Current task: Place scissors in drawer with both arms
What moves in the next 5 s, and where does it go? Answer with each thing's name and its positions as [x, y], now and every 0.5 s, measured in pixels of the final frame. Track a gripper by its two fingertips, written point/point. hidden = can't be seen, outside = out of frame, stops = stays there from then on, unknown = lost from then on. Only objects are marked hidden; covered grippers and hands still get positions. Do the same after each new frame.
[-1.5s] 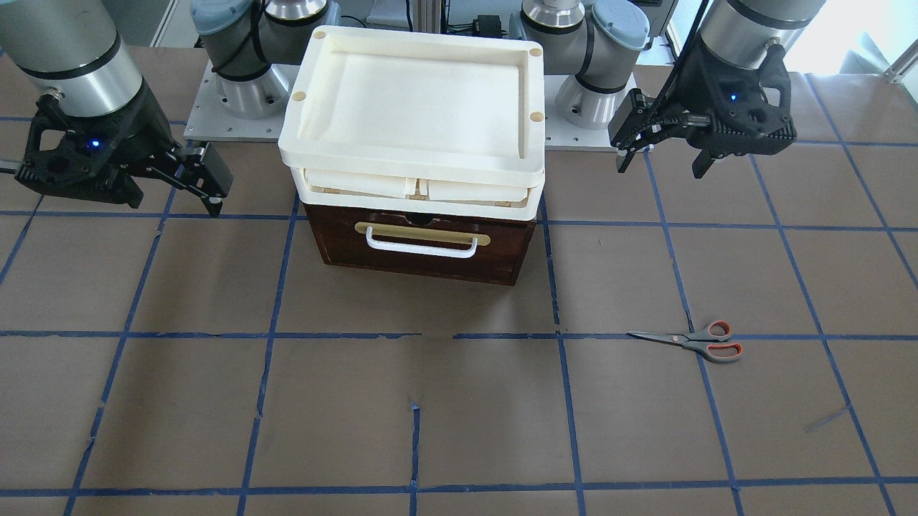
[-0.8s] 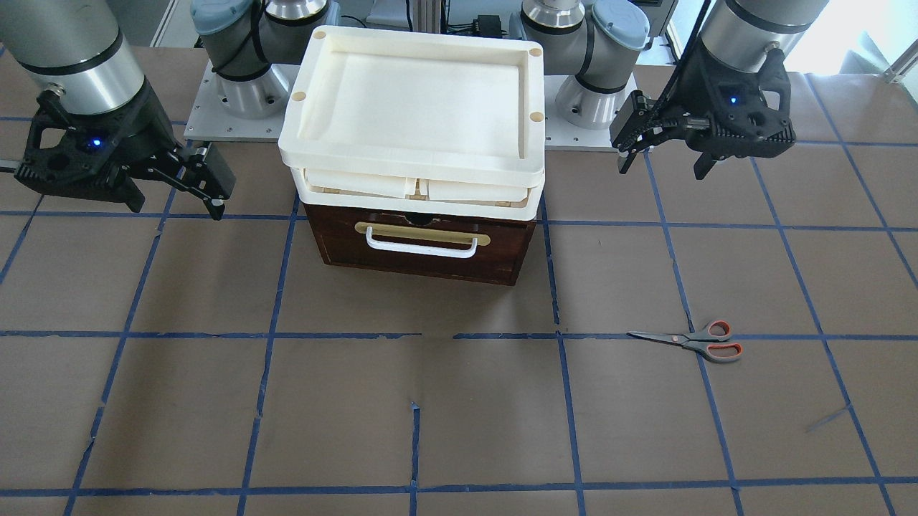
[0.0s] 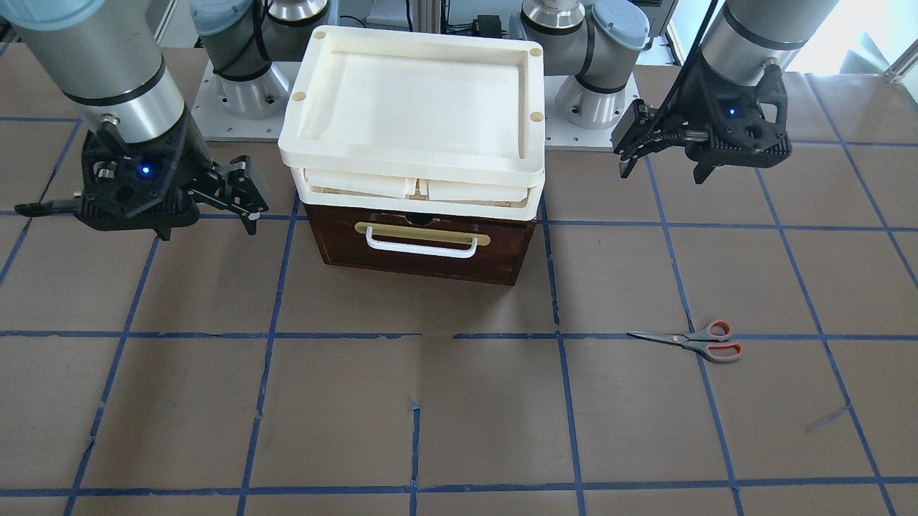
robot's left gripper: [691, 179]/[624, 174] [694, 180]/[626, 176] [696, 184]/[628, 179] [722, 218]/[657, 204] [749, 272]/[696, 238] [755, 309]/[722, 261] [724, 328]/[702, 281] [710, 341]/[692, 295] [700, 357]/[684, 311] [698, 366]/[686, 320] [695, 364]/[685, 322]
robot's right gripper: [252, 230]/[174, 235] [309, 249]/[233, 273] [351, 272]/[282, 306] [401, 281]/[345, 322] [414, 249]/[371, 291] [406, 238]/[377, 289] [388, 245]/[365, 298] [391, 241]/[370, 294] [399, 236]/[380, 289] stops

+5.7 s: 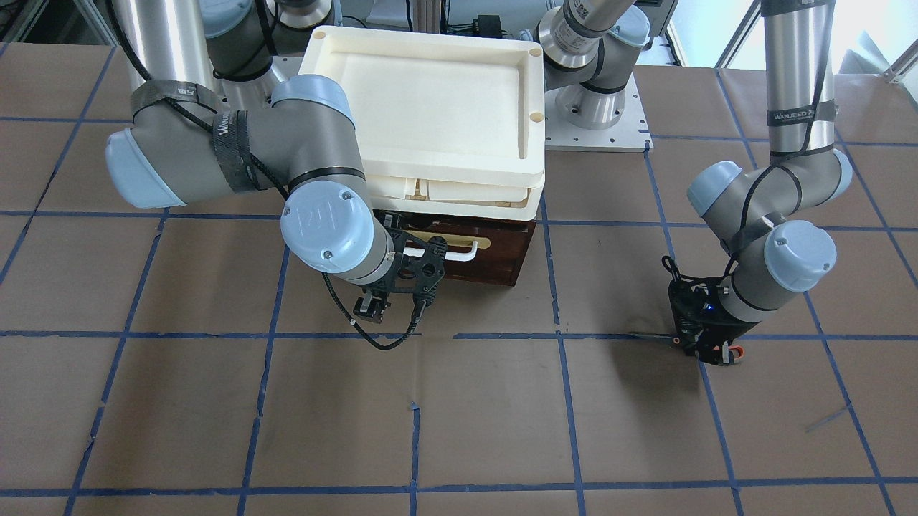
orange and gray scissors: [696, 341] [700, 340] [705, 338] [709, 337] [709, 335] [707, 329] [705, 323] [698, 319] [690, 315] [671, 302] [644, 280]
wooden drawer with white handle: [422, 208] [421, 212] [421, 215] [420, 219] [419, 225] [418, 231] [418, 238] [416, 244] [415, 251] [414, 257] [413, 263]
robot's left gripper: [690, 353]/[686, 336] [695, 353]/[691, 337] [705, 350]/[699, 334] [702, 348]/[697, 331] [701, 347]/[696, 330] [707, 339]/[701, 323] [704, 330]/[697, 313] [693, 326]/[685, 309] [685, 325]/[677, 308] [681, 318]/[673, 300] [655, 288]/[647, 269]
robot's right gripper: [400, 247]/[385, 301] [400, 252]/[385, 306] [401, 257]/[385, 312] [400, 264]/[384, 319] [398, 269]/[382, 324] [399, 279]/[382, 335] [397, 291]/[379, 347] [396, 299]/[378, 356] [394, 309]/[375, 368] [392, 318]/[371, 376] [391, 325]/[370, 383]

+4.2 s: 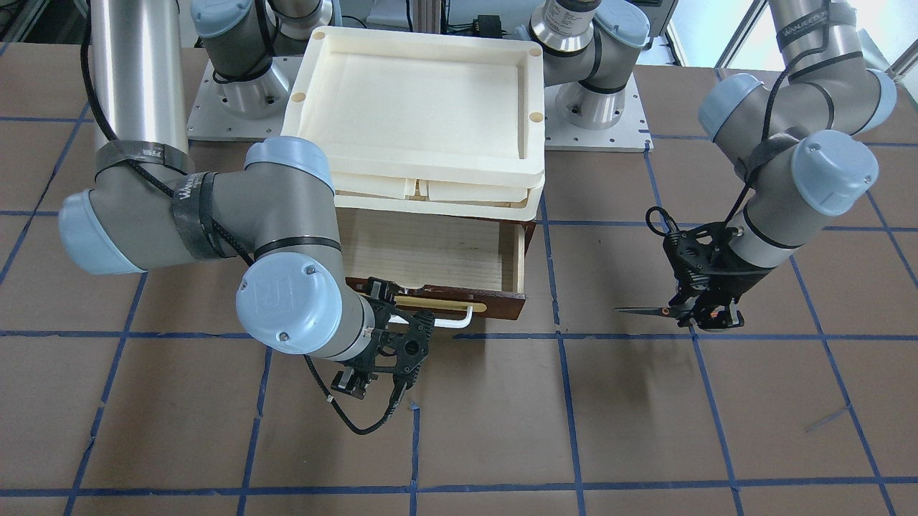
orange and gray scissors: [686, 314] [659, 292] [632, 270] [604, 253] [575, 249] [545, 246] [523, 248] [510, 252] [495, 261] [470, 268] [446, 272]
wooden drawer with white handle: [415, 254] [413, 260] [412, 266] [411, 272] [411, 276] stops
robot's left gripper: [681, 323]/[673, 306] [674, 307]/[666, 288] [637, 275]/[630, 257] [599, 262]/[592, 243] [566, 255]/[559, 237] [539, 254]/[532, 236] [517, 260]/[511, 241] [507, 260]/[500, 241] [496, 273]/[490, 255] [469, 282]/[464, 263] [437, 283]/[434, 265]
robot's right gripper: [393, 314]/[372, 372] [392, 321]/[371, 379] [390, 329]/[368, 388] [387, 338]/[365, 397] [387, 346]/[363, 406] [389, 352]/[365, 412] [386, 356]/[362, 416] [383, 346]/[356, 407] [338, 328]/[300, 392] [266, 244]/[205, 300] [237, 187]/[163, 221]

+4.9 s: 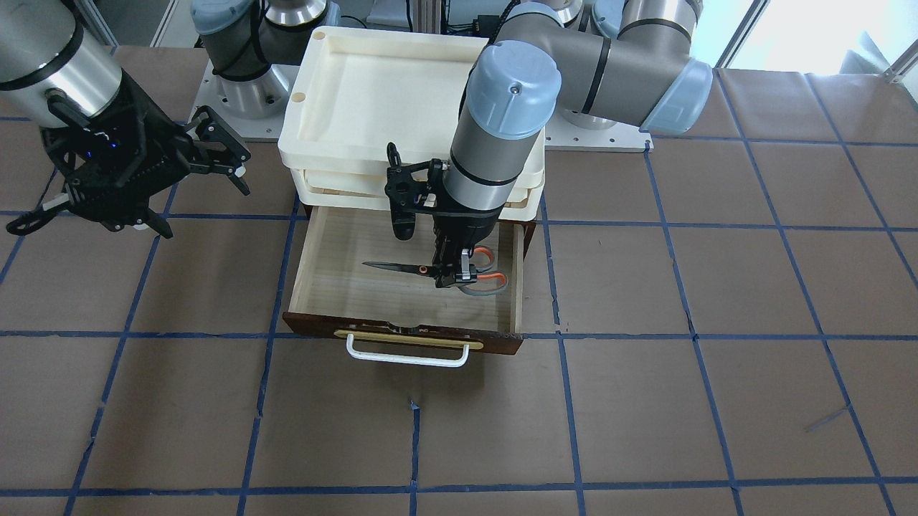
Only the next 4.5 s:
orange and gray scissors: [446, 271] [443, 278] [441, 285] stops
robot's left gripper: [441, 285]/[438, 266] [431, 280]/[428, 260] [447, 278]/[438, 230] [566, 237]/[532, 188] [663, 196]/[601, 167] [686, 153]/[616, 150] stops
robot's right gripper: [244, 193]/[173, 232] [218, 165]/[138, 182] [216, 156]/[136, 166] [203, 158]/[122, 158] [209, 166]/[131, 158] stops

